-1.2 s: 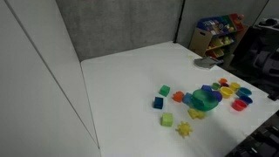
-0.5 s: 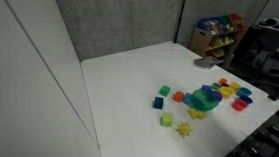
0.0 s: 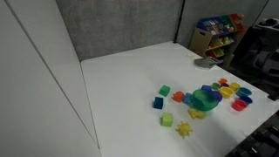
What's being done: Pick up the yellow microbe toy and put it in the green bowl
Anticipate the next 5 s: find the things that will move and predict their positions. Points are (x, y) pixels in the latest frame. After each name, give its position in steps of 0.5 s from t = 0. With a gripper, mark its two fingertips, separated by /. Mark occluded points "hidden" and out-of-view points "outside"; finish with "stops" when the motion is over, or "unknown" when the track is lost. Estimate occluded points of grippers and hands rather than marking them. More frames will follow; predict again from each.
yellow microbe toy: (184, 130) (184, 130) (184, 130) (184, 130) (184, 130) (184, 130) (184, 130) (184, 129) (184, 128) (185, 123) (194, 105)
gripper: outside/(275, 61) (255, 62)/(245, 69) (225, 81)/(215, 88) (208, 100)/(200, 108) (203, 102)/(195, 110) (199, 109)/(192, 118) (193, 117)/(186, 127) (190, 122)/(184, 132) (187, 125)/(183, 133) (188, 120)/(185, 125) (196, 105)/(193, 108)

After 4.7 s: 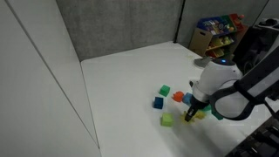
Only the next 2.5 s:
yellow microbe toy: (187, 118) (197, 100) (203, 98) (204, 98) stops
gripper: (190, 116)/(187, 120) (200, 97)/(197, 100) (215, 84)/(208, 88) (222, 80)/(212, 86) (238, 75)/(226, 80) (265, 50)/(251, 55)

